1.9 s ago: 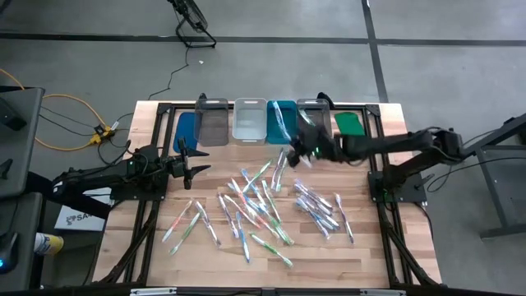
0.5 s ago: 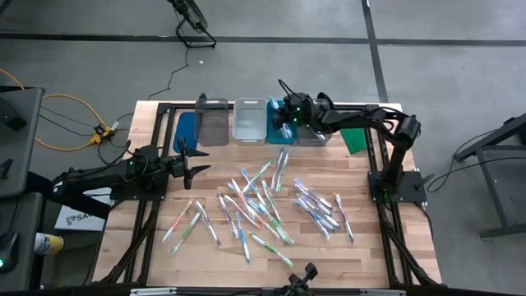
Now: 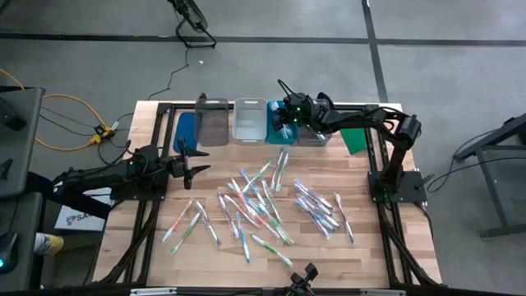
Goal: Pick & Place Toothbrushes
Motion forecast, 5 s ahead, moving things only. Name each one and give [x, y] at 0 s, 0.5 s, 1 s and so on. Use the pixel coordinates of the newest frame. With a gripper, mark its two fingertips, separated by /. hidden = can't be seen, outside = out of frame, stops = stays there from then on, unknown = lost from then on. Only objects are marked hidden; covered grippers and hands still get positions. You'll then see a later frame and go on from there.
gray wrapped toothbrush: [344, 218] [344, 218] [344, 218] [344, 218] [344, 218] [344, 218] [344, 218] [344, 218] [344, 217] [339, 205] [315, 171]
robot's right gripper: [274, 111]/[277, 109] [274, 107]/[278, 105] [287, 124]/[289, 123] [324, 164]/[325, 163] [335, 195]/[341, 193] [339, 210]/[346, 208] [340, 211]/[346, 209] [341, 213]/[346, 212] [349, 207]/[351, 206] [332, 185]/[333, 185] [315, 162]/[316, 162]

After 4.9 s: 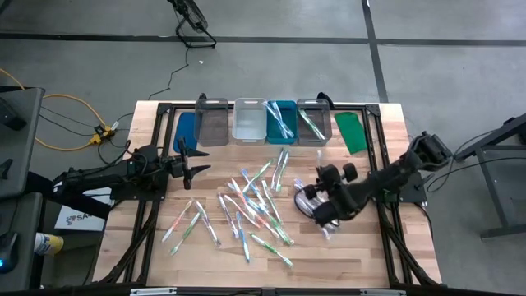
gray wrapped toothbrush: [321, 175] [290, 155] [262, 138] [250, 138] [247, 140] [247, 135] [248, 124] [249, 113] stops
robot's left gripper: [209, 157]/[211, 167] [208, 152]/[210, 163] [211, 145]/[213, 156] [237, 143]/[238, 155] [252, 142]/[253, 153] [252, 145]/[252, 147] [241, 125]/[242, 126] [247, 117]/[247, 118] [248, 118]/[249, 119] [245, 121]/[246, 122] [244, 120]/[244, 122]
robot's right gripper: [318, 166]/[319, 165] [289, 153]/[290, 152] [259, 138]/[260, 137] [246, 141]/[246, 140] [245, 142]/[245, 141] [245, 141]/[246, 139] [271, 131]/[279, 123] [300, 131]/[310, 124] [312, 132]/[323, 126] [317, 131]/[328, 125] [321, 132]/[332, 125]

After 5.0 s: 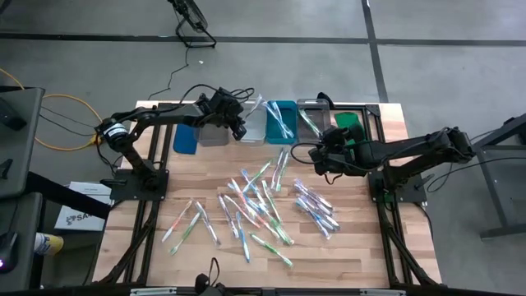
gray wrapped toothbrush: [314, 195] [314, 195] [314, 195] [314, 195] [314, 195] [314, 195] [314, 195] [314, 194] [315, 191] [319, 189] [324, 186]
robot's left gripper: [244, 120]/[244, 122] [242, 119]/[244, 121] [243, 115]/[247, 120] [248, 110]/[250, 116] [251, 122]/[252, 130] [252, 127]/[253, 135] stops
robot's right gripper: [321, 132]/[332, 125] [321, 132]/[332, 126] [321, 132]/[332, 126] [317, 153]/[326, 145] [318, 180]/[325, 173] [303, 186]/[308, 177] [299, 185]/[305, 176] [300, 180]/[307, 172] [303, 177]/[311, 171] [311, 175]/[319, 170] [318, 174]/[320, 172]

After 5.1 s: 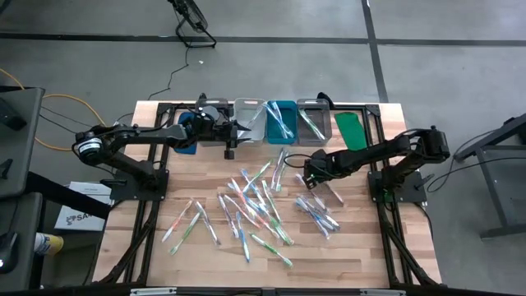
gray wrapped toothbrush: [325, 186] [309, 159] [291, 141] [275, 136] [266, 137] [258, 137] [253, 134] [250, 125] [248, 113] [251, 115] [251, 118]
robot's left gripper: [251, 130]/[251, 138] [251, 130]/[251, 138] [252, 130]/[252, 138] [259, 135]/[259, 143] [260, 135]/[260, 143] [260, 139]/[260, 145] [259, 139]/[259, 140] [248, 122]/[249, 123] [244, 113]/[244, 114] [249, 119]/[249, 119] [247, 120]/[248, 122]
robot's right gripper: [318, 173]/[319, 173] [308, 161]/[309, 160] [286, 135]/[286, 135] [271, 132]/[271, 131] [260, 135]/[260, 135] [254, 135]/[254, 135] [254, 134]/[256, 130] [261, 142]/[265, 132] [275, 139]/[281, 131] [280, 140]/[287, 132] [284, 141]/[292, 133]

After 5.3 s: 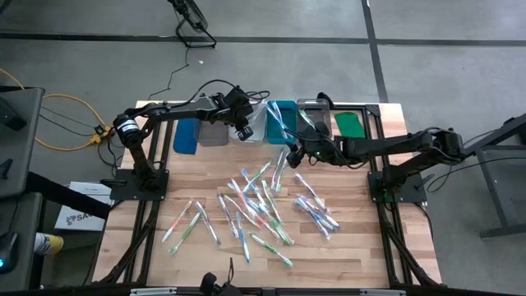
robot's left gripper: [246, 120]/[247, 122] [246, 119]/[248, 123] [244, 115]/[247, 123] [247, 109]/[250, 118] [267, 114]/[268, 120] [271, 117]/[271, 118] [273, 112]/[273, 112] [274, 118]/[274, 118] [268, 112]/[268, 112] [262, 107]/[262, 107] [256, 107]/[256, 107]
robot's right gripper: [287, 142]/[294, 134] [287, 143]/[295, 135] [293, 146]/[301, 139] [301, 163]/[309, 155] [302, 157]/[311, 150] [303, 154]/[312, 147] [303, 153]/[311, 146] [303, 151]/[312, 144] [305, 152]/[313, 145] [306, 153]/[315, 146] [299, 150]/[307, 142]

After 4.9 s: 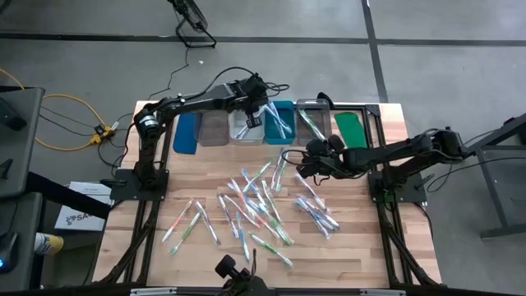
blue wrapped toothbrush: [277, 117] [277, 117] [277, 117] [276, 117] [276, 117] [276, 118] [279, 118] [283, 115] [287, 114] [291, 118] [293, 120]
teal plastic container: [280, 122] [280, 122] [280, 122] [280, 122] [280, 122] [280, 122] [282, 122] [289, 122] stops
robot's left gripper: [256, 105]/[256, 105] [256, 106]/[256, 106] [256, 111]/[256, 111] [246, 116]/[246, 116] [247, 117]/[247, 117] stops
robot's right gripper: [302, 152]/[311, 145] [283, 130]/[289, 122] [278, 120]/[283, 112] [271, 118]/[276, 110] [274, 116]/[279, 110] [274, 120]/[278, 114] [278, 116]/[281, 113] [282, 117]/[284, 116] [286, 112]/[286, 112] [290, 120]/[291, 119] [290, 120]/[291, 119]

